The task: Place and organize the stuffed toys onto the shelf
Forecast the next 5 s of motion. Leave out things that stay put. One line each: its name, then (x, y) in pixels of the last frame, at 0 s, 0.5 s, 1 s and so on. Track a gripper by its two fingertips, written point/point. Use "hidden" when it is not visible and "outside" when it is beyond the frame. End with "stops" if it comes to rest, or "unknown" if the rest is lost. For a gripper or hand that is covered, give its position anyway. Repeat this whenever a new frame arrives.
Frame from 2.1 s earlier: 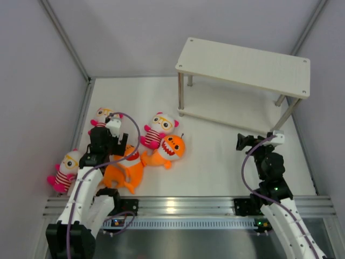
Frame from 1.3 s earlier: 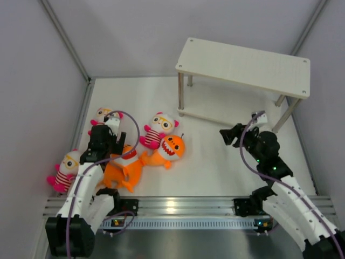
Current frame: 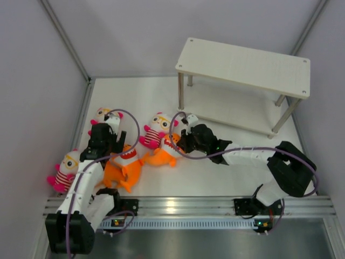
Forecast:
orange shark plush: (168, 151) (206, 125) (224, 118) (242, 111) (248, 110) (250, 111) (250, 111) (250, 111) (249, 108) stops
robot's right gripper: (177, 143)/(178, 143) (213, 121)/(214, 121) (255, 103)/(256, 103) (257, 105)/(259, 105) (258, 103)/(267, 103) (254, 112)/(270, 111) (235, 114)/(256, 110) (258, 128)/(259, 129) (261, 118)/(262, 118) (268, 108)/(268, 108) (251, 110)/(253, 111)

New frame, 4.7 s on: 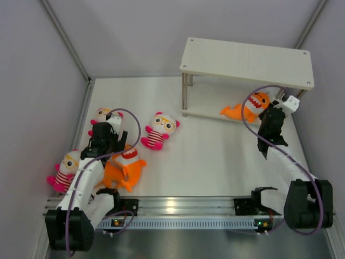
orange shark plush: (249, 107) (250, 107) (251, 107) (250, 107) (258, 107) (261, 106) stops
orange shark plush: (129, 166) (129, 166) (129, 166) (129, 166) (129, 166) (129, 166) (129, 166) (129, 166) (130, 167) (128, 141) (126, 122)
robot's left gripper: (101, 141)/(120, 145) (101, 141)/(120, 145) (101, 141)/(120, 145) (101, 141)/(120, 145) (102, 141)/(120, 145) (102, 141)/(121, 145) (102, 141)/(121, 145) (103, 128)/(121, 137) (120, 153)/(128, 158) (120, 140)/(121, 140) (113, 117)/(114, 118)
robot's right gripper: (269, 106)/(272, 108) (227, 108)/(232, 108) (219, 107)/(229, 103) (224, 112)/(228, 110) (235, 114)/(238, 113) (240, 117)/(245, 113) (229, 117)/(242, 104) (204, 123)/(217, 108) (190, 131)/(203, 116) (171, 141)/(186, 129) (129, 134)/(147, 121)

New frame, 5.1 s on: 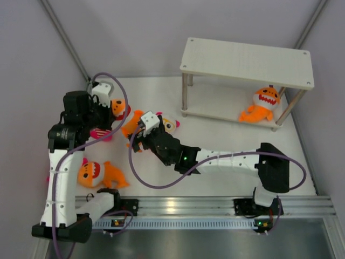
orange shark plush: (126, 120) (127, 118) (165, 125) (214, 123) (226, 103) (231, 95) (233, 94) (238, 98) stops
robot's left gripper: (113, 117)/(114, 117) (114, 116)/(115, 116) (107, 113)/(127, 119) (107, 113)/(127, 120) (107, 114)/(127, 121) (107, 115)/(127, 122) (106, 115)/(126, 122) (106, 116)/(126, 123) (106, 116)/(126, 124) (83, 146)/(104, 152) (71, 168)/(91, 167)
robot's right gripper: (128, 134)/(146, 122) (138, 131)/(139, 130) (175, 139)/(175, 139) (214, 140)/(215, 140) (225, 117)/(226, 118) (228, 110)/(229, 110) (226, 108)/(232, 112) (225, 104)/(237, 112) (226, 104)/(239, 111) (210, 106)/(226, 109) (195, 118)/(212, 115)

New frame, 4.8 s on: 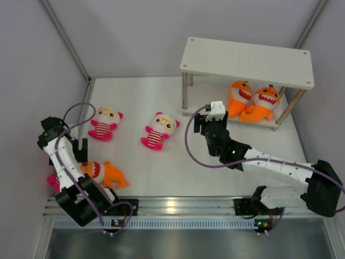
orange shark plush: (101, 175) (103, 166) (104, 157) (114, 141) (126, 122) (129, 118) (153, 128) (197, 124) (206, 96) stops
robot's left gripper: (62, 166)/(84, 164) (81, 176)/(97, 175) (96, 172)/(96, 172) (97, 125)/(97, 125) (118, 121)/(118, 121) (119, 122)/(119, 122) (111, 118)/(129, 126) (100, 119)/(120, 124) (98, 121)/(118, 126) (98, 122)/(118, 127) (99, 125)/(119, 130)
robot's right gripper: (198, 116)/(215, 115) (194, 119)/(210, 116) (186, 125)/(202, 119) (142, 138)/(155, 120) (134, 133)/(145, 118) (138, 127)/(147, 117) (156, 129)/(157, 129) (201, 137)/(202, 137) (203, 105)/(204, 106) (207, 104)/(209, 105) (202, 102)/(215, 109)

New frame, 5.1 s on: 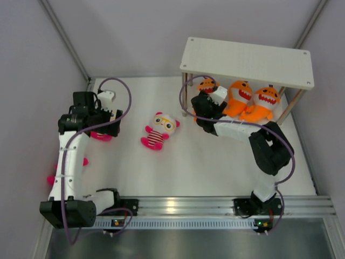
pink and white panda plush: (160, 131) (160, 131) (160, 131) (160, 130) (162, 131) (174, 94) (265, 40) (285, 45) (293, 49) (295, 49) (296, 49)
robot's left gripper: (99, 125)/(119, 131) (100, 128)/(119, 133) (100, 132)/(119, 138) (100, 133)/(119, 138) (100, 133)/(119, 138) (99, 133)/(118, 138) (101, 133)/(120, 138) stops
robot's right gripper: (201, 101)/(215, 108) (195, 104)/(212, 110) (157, 122)/(173, 117) (160, 122)/(173, 118) (165, 123)/(165, 123) (174, 86)/(175, 85) (273, 33)/(274, 33) (300, 37)/(301, 36) (295, 49)/(300, 46) (294, 50)/(308, 43) (293, 51)/(314, 41)

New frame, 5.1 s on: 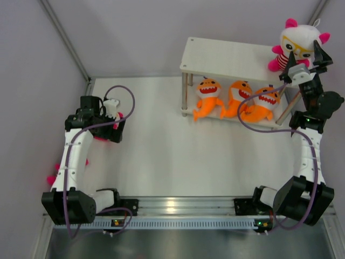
pink and white panda plush: (105, 123) (105, 123) (105, 123) (105, 123) (105, 123) (104, 122) (102, 101) (104, 99) (107, 97) (113, 96) (119, 95)
robot's left gripper: (103, 133)/(121, 139) (103, 133)/(121, 139) (103, 133)/(121, 139) (97, 130)/(116, 134) (93, 118)/(110, 124) (103, 128)/(104, 128) (98, 106)/(99, 106) (105, 104)/(105, 104) (106, 104)/(106, 104) (105, 105)/(106, 105) (95, 107)/(116, 113)
robot's right gripper: (293, 51)/(315, 41) (292, 51)/(316, 40) (293, 49)/(321, 37) (286, 44)/(324, 26) (266, 57)/(304, 31) (257, 65)/(289, 41) (196, 68)/(210, 47) (124, 95)/(136, 80) (113, 89)/(121, 81) (115, 89)/(115, 89) (129, 78)/(129, 78)

